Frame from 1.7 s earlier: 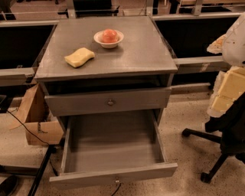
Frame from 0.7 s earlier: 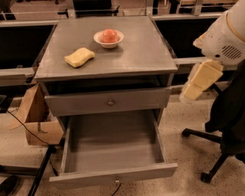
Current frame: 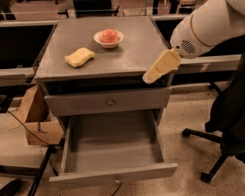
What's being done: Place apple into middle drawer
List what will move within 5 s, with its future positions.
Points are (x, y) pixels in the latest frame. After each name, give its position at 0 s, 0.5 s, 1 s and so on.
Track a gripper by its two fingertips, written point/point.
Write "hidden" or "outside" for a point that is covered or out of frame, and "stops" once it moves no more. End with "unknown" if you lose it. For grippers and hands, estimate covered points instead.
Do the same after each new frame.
robot gripper: (146, 81)/(174, 40) (135, 77)/(165, 39) (125, 73)/(156, 38) (112, 67)/(144, 36) (93, 56)/(126, 32) (92, 54)/(126, 30) (90, 51)/(124, 29) (86, 47)/(120, 29) (81, 39)/(117, 27) (80, 36)/(119, 26) (81, 33)/(121, 25)

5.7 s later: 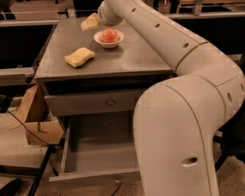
red apple: (110, 36) (110, 36) (110, 36) (110, 36) (110, 36) (107, 36) stops
robot gripper: (82, 28)/(123, 23) (84, 28)/(123, 24) (86, 28)/(123, 25) (89, 30)/(123, 29) (91, 32)/(123, 31) (94, 34)/(122, 34) (96, 35)/(120, 35) (96, 36)/(118, 36) (96, 36)/(114, 36) stops

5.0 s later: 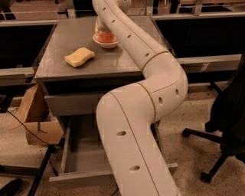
red apple: (106, 36) (106, 36) (106, 36) (109, 26) (113, 15) (119, 7) (122, 9) (122, 17) (120, 29) (118, 48) (116, 79)
robot gripper: (98, 36)/(115, 37) (98, 34)/(115, 36) (98, 33)/(115, 34) (100, 23)/(118, 24) (105, 11)/(122, 13) (110, 3)/(129, 4) (112, 4)/(132, 4) (111, 11)/(132, 11) (108, 23)/(130, 22) (106, 42)/(127, 40) (105, 75)/(126, 71)

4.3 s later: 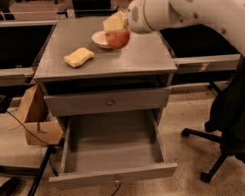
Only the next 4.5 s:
red apple: (118, 38) (117, 69) (116, 92) (115, 112) (119, 126) (121, 133) (123, 138) (124, 140) stops
robot gripper: (106, 31)/(128, 30) (105, 64)/(126, 61) (105, 88)/(125, 85) (106, 108)/(123, 105) (110, 122)/(126, 121) (113, 129)/(128, 128) (115, 134)/(129, 133) (116, 137)/(130, 136) stops

